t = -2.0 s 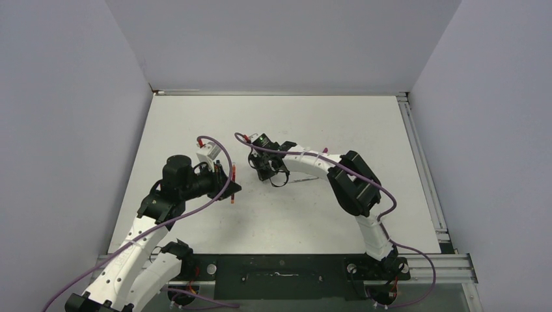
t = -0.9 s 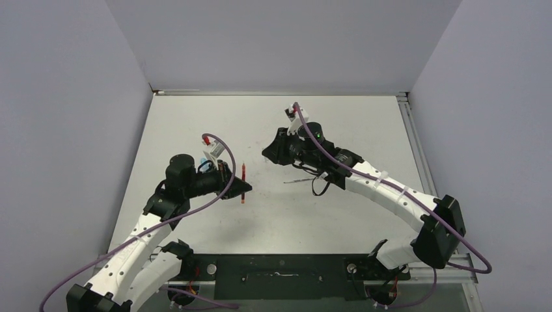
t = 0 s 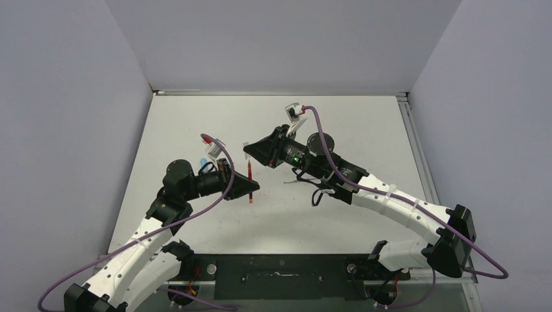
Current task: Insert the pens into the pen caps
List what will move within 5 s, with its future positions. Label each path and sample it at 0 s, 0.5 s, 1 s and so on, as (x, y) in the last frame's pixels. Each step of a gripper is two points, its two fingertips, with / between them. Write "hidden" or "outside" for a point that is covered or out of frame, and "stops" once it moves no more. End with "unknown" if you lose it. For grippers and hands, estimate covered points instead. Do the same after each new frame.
robot's right gripper: (246, 147)/(249, 145) (245, 148)/(248, 147) (245, 150)/(248, 149) (246, 152)/(248, 151) (245, 156)/(248, 154) (244, 158)/(247, 157) (246, 158)/(249, 157) (244, 167)/(252, 162) (249, 163)/(262, 154) (240, 156)/(254, 149) (238, 159)/(249, 153)

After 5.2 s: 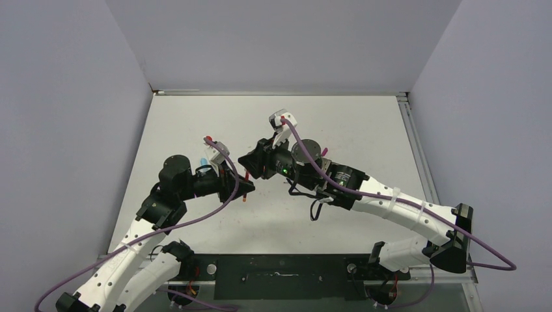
robot's left gripper: (254, 184)/(255, 186) (254, 184)/(255, 186) (253, 180)/(255, 182) (252, 177)/(254, 179) (251, 177)/(252, 179) (251, 176)/(252, 178) (251, 174)/(253, 176) (252, 172)/(253, 174) (250, 181)/(251, 183) (247, 180)/(248, 182) (244, 175)/(247, 175)
robot's right gripper: (239, 159)/(247, 154) (240, 158)/(244, 155) (239, 155)/(243, 152) (238, 153)/(242, 150) (238, 153)/(242, 150) (240, 152)/(244, 149) (241, 151)/(245, 148) (241, 148)/(245, 145) (240, 156)/(245, 153) (238, 149)/(257, 139) (283, 147)/(309, 137)

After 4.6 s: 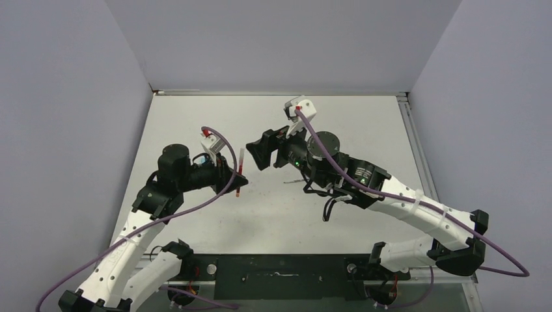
robot's left gripper: (246, 178)/(248, 180) (244, 174)/(246, 174) (237, 172)/(240, 172) (231, 179)/(236, 179) (226, 178)/(236, 177) (224, 166)/(236, 166) (221, 182)/(235, 183) (223, 181)/(236, 183) (223, 181)/(236, 183) (227, 182)/(240, 184) (243, 186)/(253, 188)
robot's right gripper: (249, 143)/(271, 132) (287, 163)/(312, 153) (296, 186)/(320, 175) (299, 188)/(323, 178) (299, 189)/(320, 178) (293, 185)/(311, 171) (292, 184)/(306, 170) (294, 185)/(304, 176) (295, 182)/(297, 180) (295, 182)/(298, 181) (295, 176)/(298, 175)

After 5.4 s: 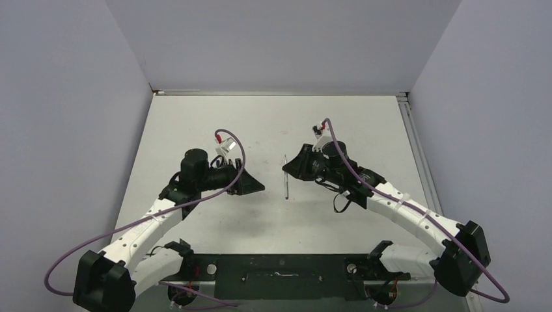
white pen: (286, 177) (272, 175) (261, 176) (258, 178) (256, 181) (248, 183) (240, 191) stops
robot's left gripper: (257, 185)/(264, 186) (268, 180)/(271, 183) (271, 177)/(271, 180) (270, 176)/(270, 176) (269, 180)/(270, 180) (256, 183)/(258, 184) (249, 191)/(250, 192) stops
robot's right gripper: (284, 167)/(287, 167) (271, 163)/(273, 163) (260, 164)/(261, 164) (257, 165)/(259, 165) (265, 168)/(274, 165) (301, 148)/(319, 148) (311, 147)/(328, 147) (316, 150)/(329, 151) (321, 149)/(332, 151) (321, 149)/(330, 150) (321, 148)/(326, 149)

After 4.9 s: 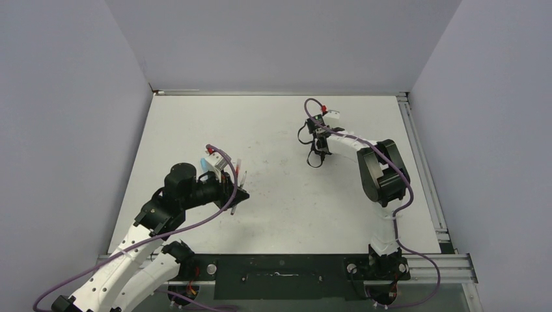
white pen: (239, 192) (239, 192) (244, 191) (249, 189) (254, 187) (256, 188) (256, 188) (255, 188) (255, 187) (255, 185) (256, 182)
magenta pen cap: hidden hidden hidden hidden hidden (264, 151) (261, 154) (256, 158) stops
robot's left gripper: (247, 193)/(249, 194) (247, 193)/(249, 194) (250, 193)/(252, 194) (259, 191)/(261, 192) (264, 188)/(265, 189) (267, 190)/(268, 191) (267, 188)/(267, 189) (266, 188)/(267, 189) (266, 187)/(266, 188) (266, 186)/(267, 187) (268, 180)/(268, 181)
robot's right gripper: (321, 148)/(327, 150) (321, 149)/(326, 151) (324, 148)/(328, 149) (309, 136)/(313, 136) (283, 135)/(288, 135) (265, 140)/(270, 139) (256, 147)/(261, 146) (254, 149)/(259, 148) (251, 153)/(256, 152) (251, 156)/(256, 156) (248, 163)/(260, 159)

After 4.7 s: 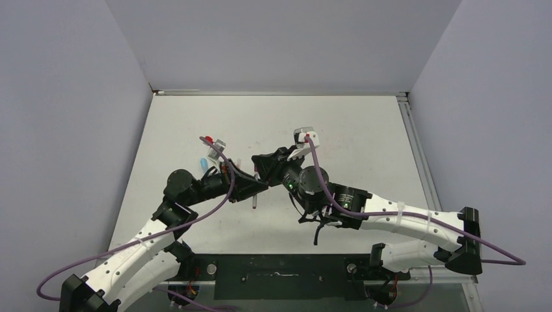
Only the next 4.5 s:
robot's left gripper: (267, 183)/(268, 184) (266, 183)/(267, 185) (262, 189)/(263, 191) (259, 190)/(260, 192) (258, 190)/(259, 192) (258, 188)/(259, 191) (257, 188)/(258, 190) (257, 179)/(259, 181) (259, 177)/(260, 179) (260, 182)/(262, 184)
robot's right gripper: (253, 157)/(258, 156) (249, 166)/(266, 160) (261, 147)/(279, 142) (245, 162)/(258, 157) (241, 167)/(252, 163) (243, 166)/(247, 165) (243, 166)/(246, 165) (242, 158)/(245, 157) (243, 155)/(247, 153) (246, 159)/(250, 157)

